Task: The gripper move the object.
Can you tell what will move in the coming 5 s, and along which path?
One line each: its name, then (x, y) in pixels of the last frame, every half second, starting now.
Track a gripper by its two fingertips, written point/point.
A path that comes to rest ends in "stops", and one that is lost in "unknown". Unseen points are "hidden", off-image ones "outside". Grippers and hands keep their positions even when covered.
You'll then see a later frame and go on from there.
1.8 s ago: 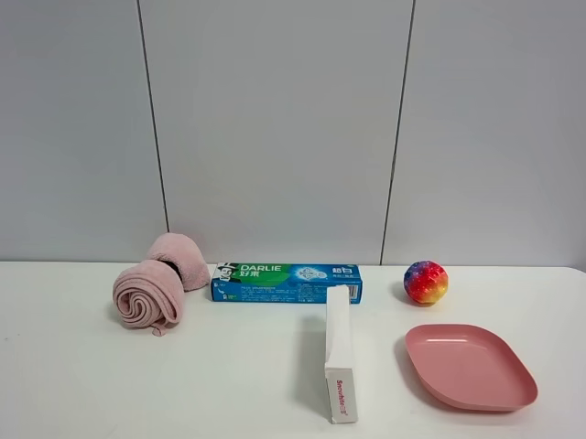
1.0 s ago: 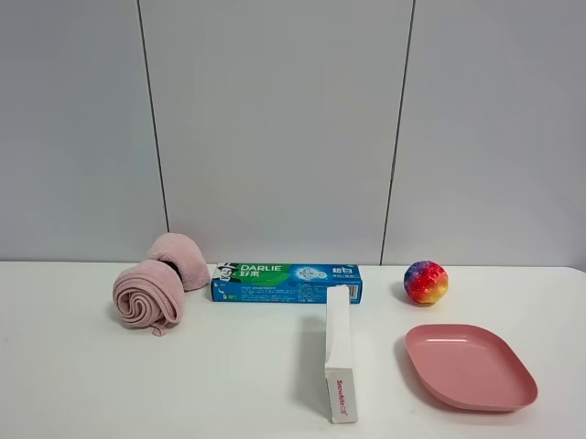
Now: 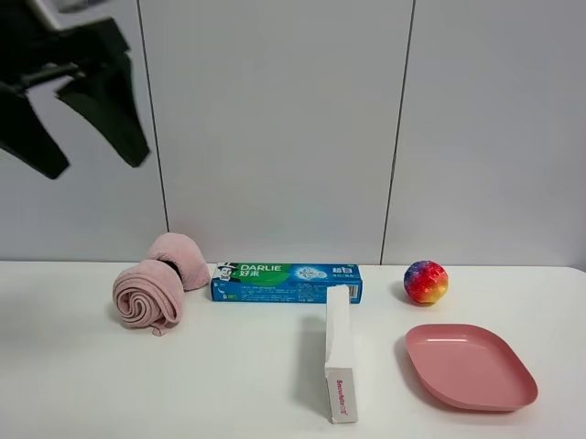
blue and green toothpaste box: (287, 283) (287, 283) (287, 283) (287, 283) (287, 283) (287, 283) (287, 283) (287, 283) (286, 283) (281, 267) (221, 246)
black robot gripper: (59, 173)/(141, 160) (194, 251)/(278, 253) (224, 250)/(307, 256) (294, 229)/(298, 234) (307, 232)/(313, 241) (283, 242)/(289, 252) (272, 257)/(279, 270) (271, 276)/(279, 292) (270, 288)/(277, 304) (270, 271)/(274, 281) (212, 244)/(233, 254)

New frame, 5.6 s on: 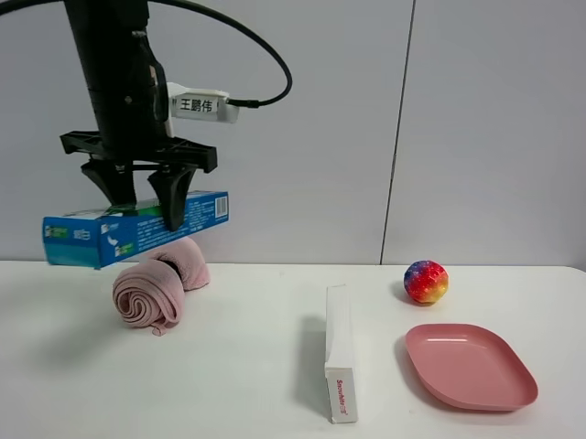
blue and green toothpaste box: (135, 229) (128, 282) (138, 317) (146, 338) (147, 361) (151, 366) (155, 370) (158, 373) stops
black robot gripper: (128, 218)/(174, 229) (120, 278)/(140, 293) (125, 322)/(125, 339) (138, 342)/(136, 360) (141, 360)/(139, 381) outside outside outside outside outside outside

